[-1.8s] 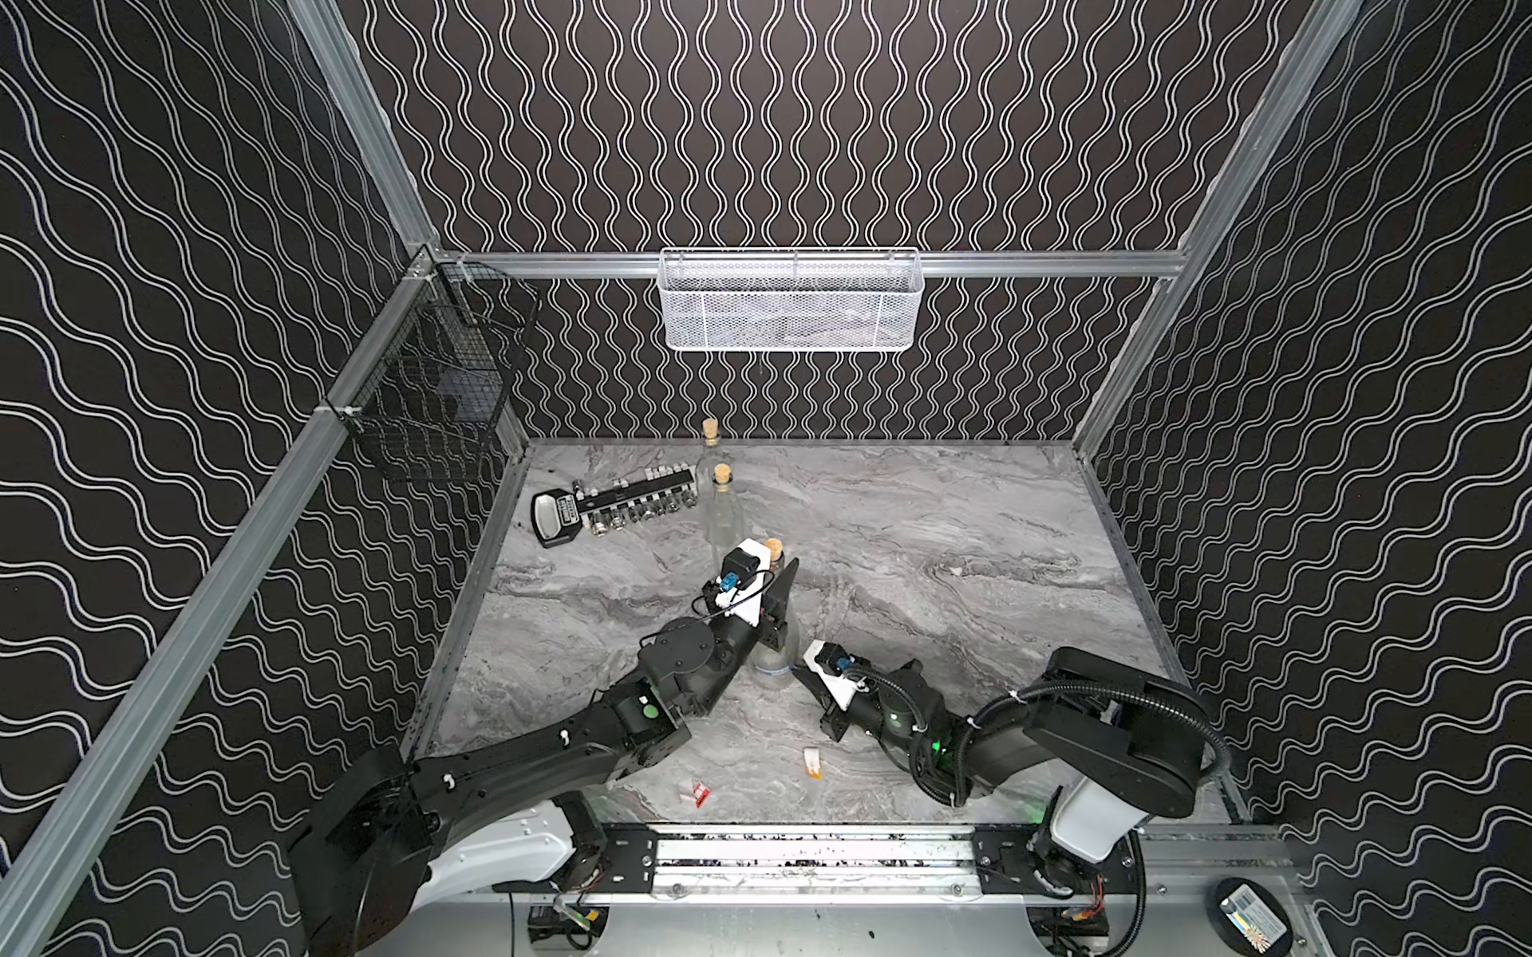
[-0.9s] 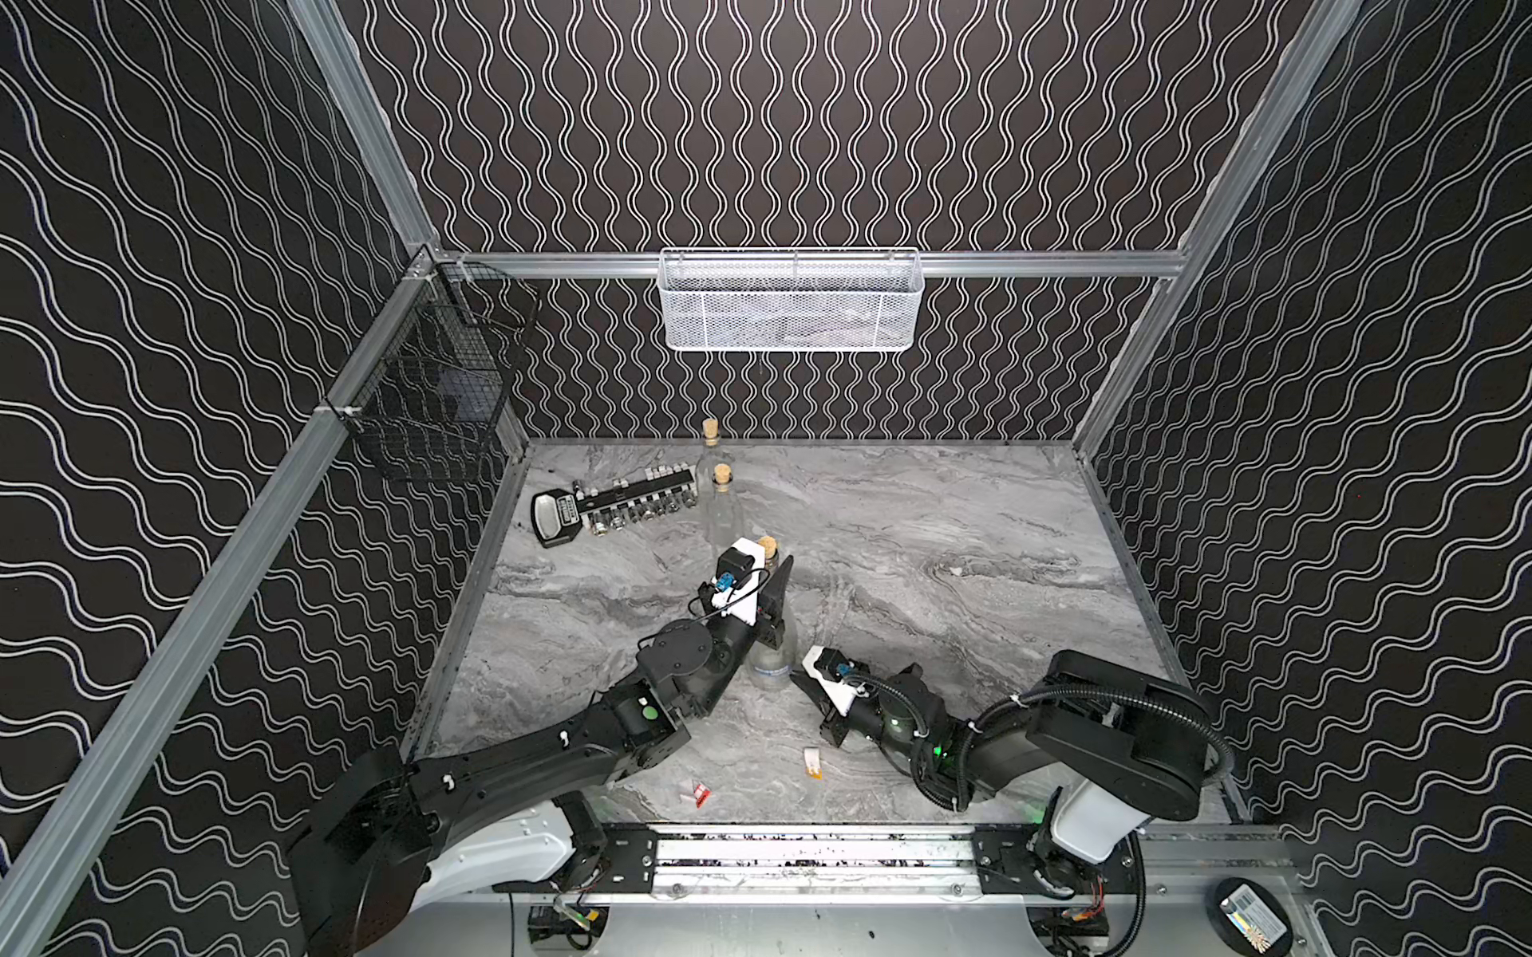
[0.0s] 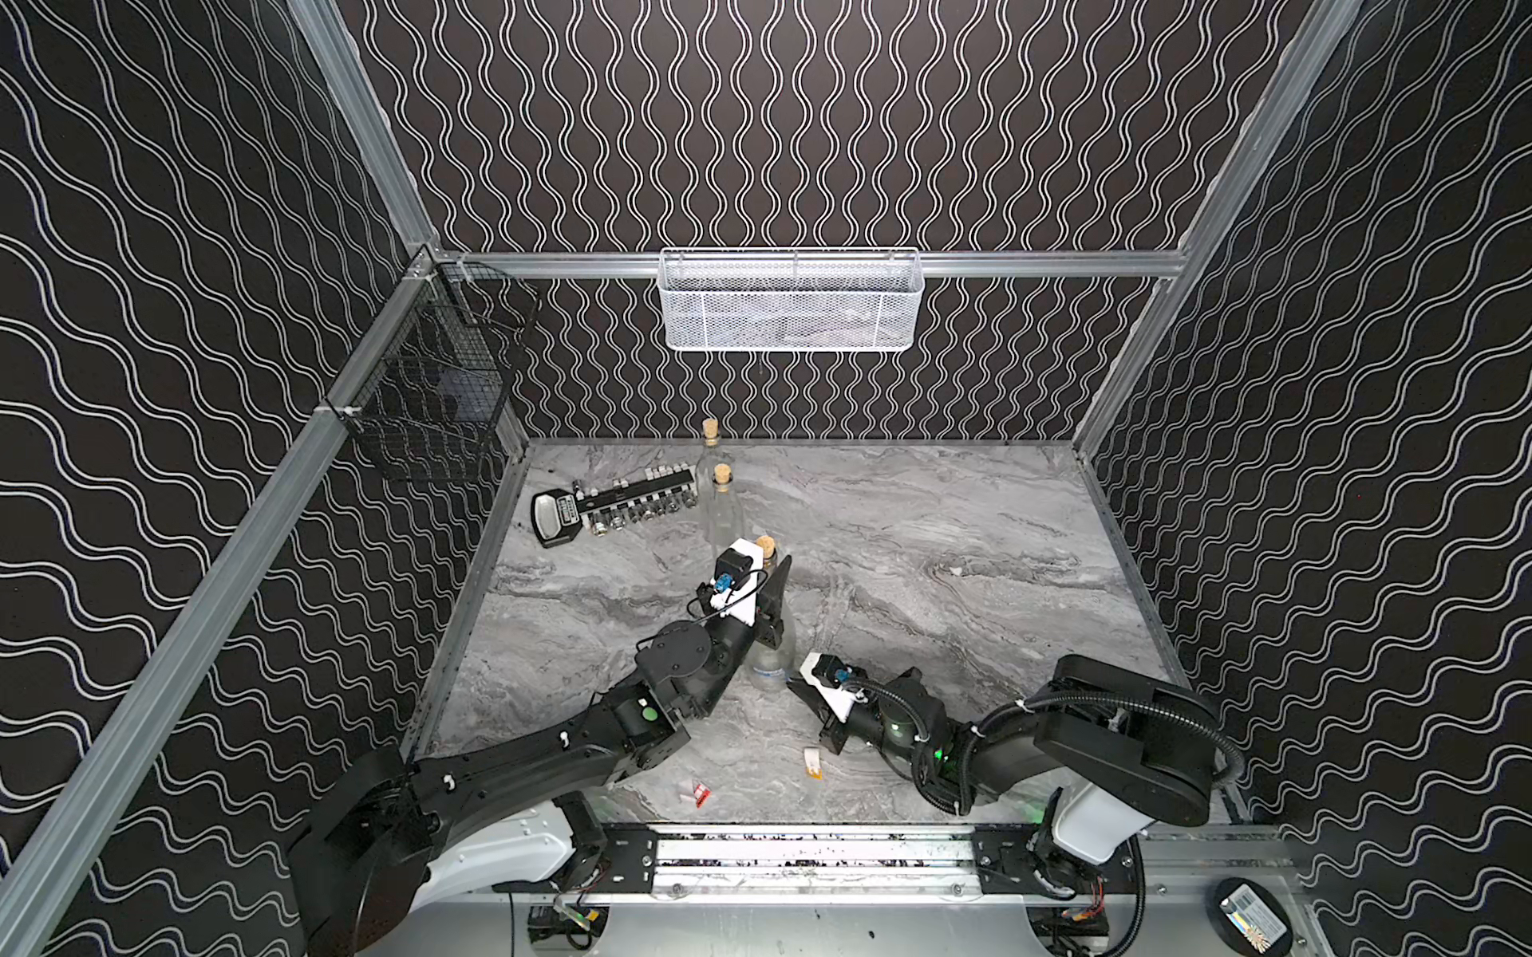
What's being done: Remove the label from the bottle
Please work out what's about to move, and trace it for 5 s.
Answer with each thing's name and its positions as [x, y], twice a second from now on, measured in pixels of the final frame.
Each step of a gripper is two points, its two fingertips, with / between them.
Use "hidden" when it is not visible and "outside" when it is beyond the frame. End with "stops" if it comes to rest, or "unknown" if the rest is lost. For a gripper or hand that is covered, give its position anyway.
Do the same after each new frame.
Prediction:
clear glass bottle with cork: [768, 617] [768, 620] [766, 620] [766, 622] [764, 622] [760, 622] [754, 622] [756, 619] [771, 599] [802, 573] [802, 568]
small blue label: [778, 675] [775, 677] [775, 680] [774, 684] [769, 688] [766, 693] [767, 701] [778, 702] [806, 695] [843, 691] [846, 690]
robot's left gripper: [768, 550]/[787, 559] [765, 550]/[785, 559] [764, 550]/[784, 558] [763, 550]/[783, 558] [761, 549]/[781, 557] [758, 549]/[779, 557] [752, 547]/[773, 555] [755, 548]/[775, 557] [775, 527]/[795, 537] [817, 496]/[836, 506] [818, 490]/[837, 499]
robot's right gripper: [788, 685]/[789, 684] [787, 690]/[787, 688] [785, 693]/[786, 691] [782, 698]/[784, 696] [779, 701]/[780, 699] [775, 704]/[776, 702] [769, 713]/[770, 711] [778, 705]/[779, 703] [821, 694]/[822, 693] [851, 693]/[852, 692] [859, 688]/[860, 687]

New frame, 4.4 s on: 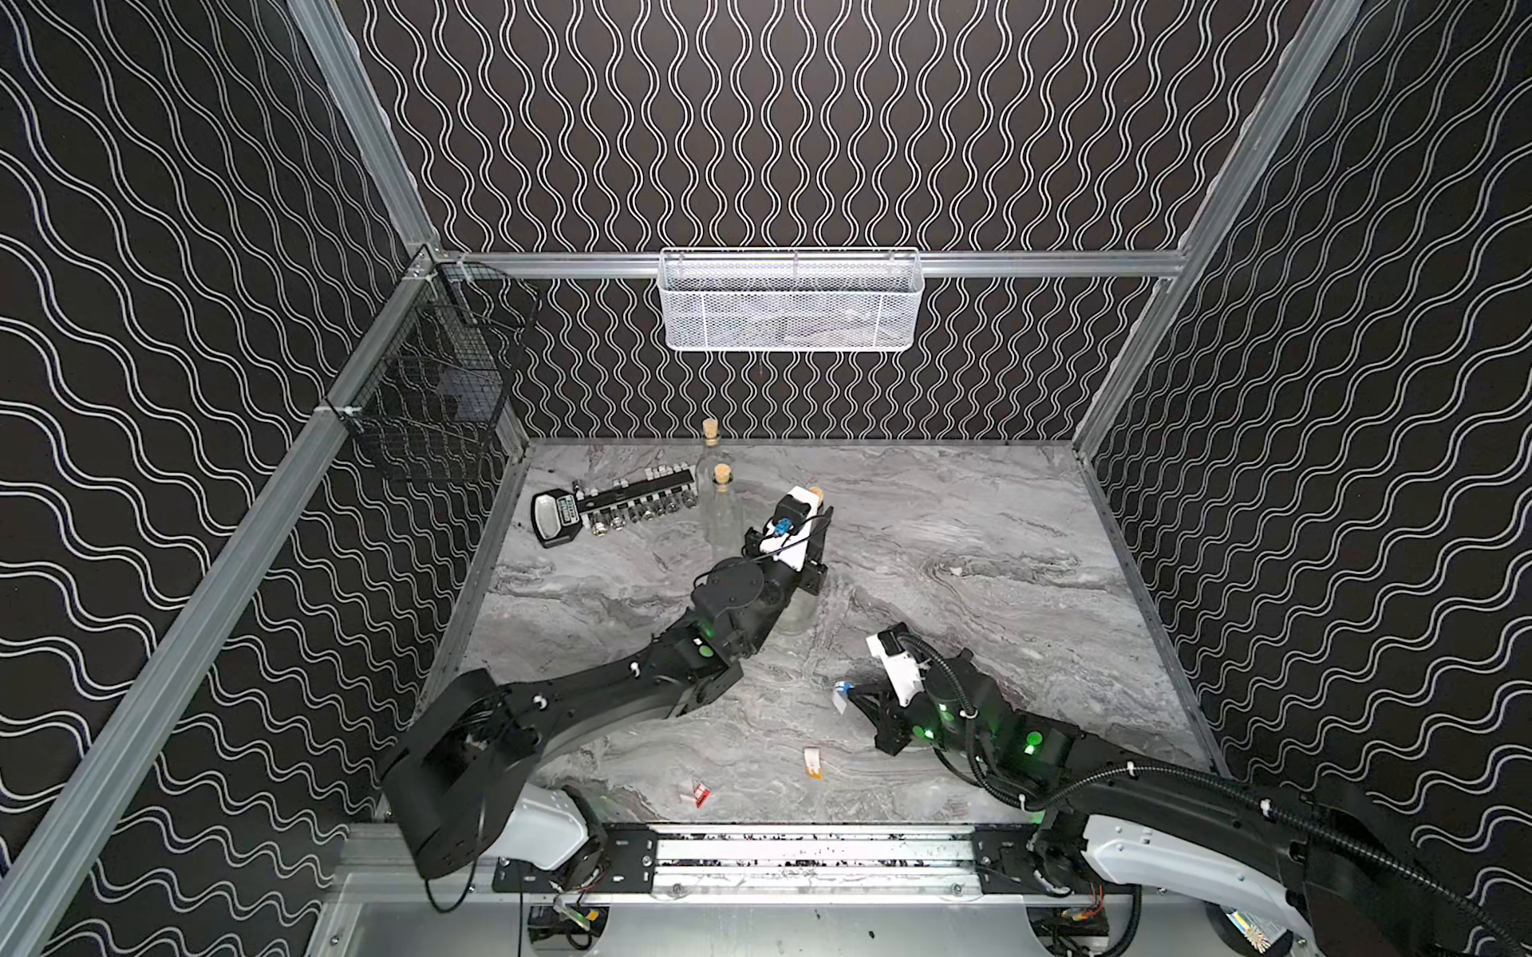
small blue label: [843, 691] [846, 691] [849, 690] [852, 689] [857, 682] [857, 689] [866, 716] [874, 743] [875, 749] [874, 749] hidden
robot's left gripper: [810, 498]/[830, 508] [818, 490]/[838, 499] [804, 488]/[837, 501] [786, 474]/[844, 498] [751, 452]/[823, 489] [700, 533]/[762, 592] [710, 557]/[766, 618] stops
robot's right gripper: [848, 694]/[850, 693] [858, 689]/[859, 689] [859, 688]/[861, 687] [859, 690]/[861, 689] [865, 683]/[866, 682] [864, 693]/[866, 692] [879, 735]/[881, 735] [882, 752]/[884, 751] stops

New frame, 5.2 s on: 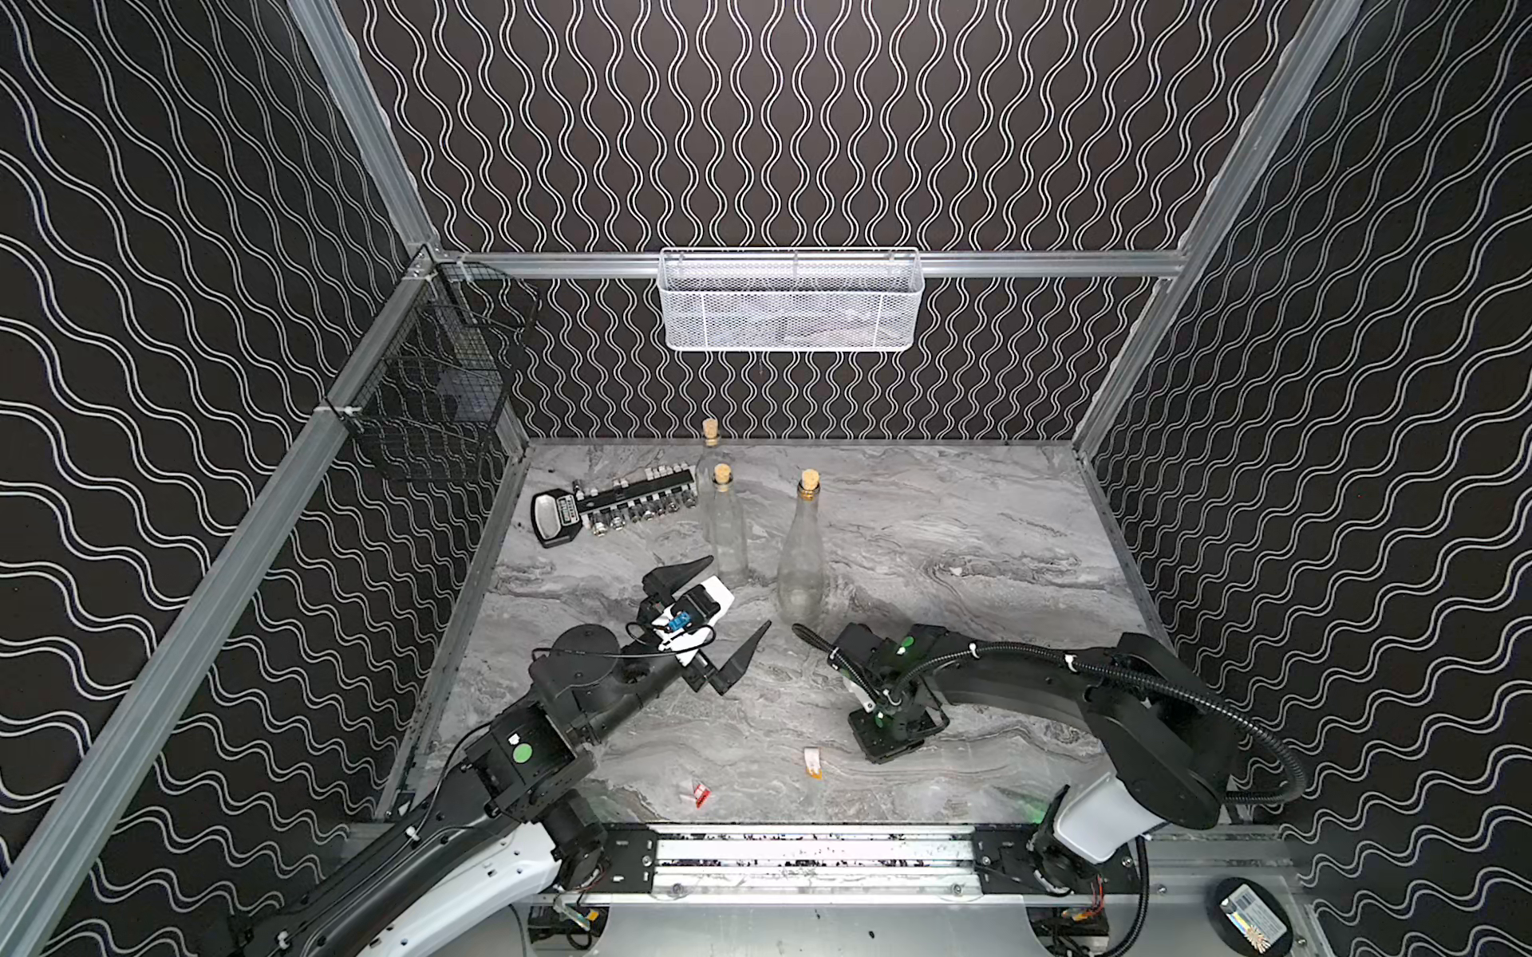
robot's left gripper: [714, 561]/[768, 623] [712, 560]/[768, 623] [712, 560]/[767, 622] [712, 560]/[767, 622] [705, 560]/[762, 619] [688, 556]/[750, 606] [649, 542]/[718, 575] [574, 559]/[641, 557] [556, 597]/[616, 586] [559, 579]/[615, 570] [596, 573]/[653, 576]
robot's right gripper: [877, 761]/[892, 755] [878, 757]/[895, 749] [878, 756]/[896, 747] [879, 735]/[898, 726] [910, 614]/[941, 612] [944, 576]/[1010, 572] [1003, 574]/[1073, 585] [996, 574]/[1072, 590] [1043, 571]/[1110, 603] [1026, 550]/[1090, 575] [1001, 564]/[1062, 577]

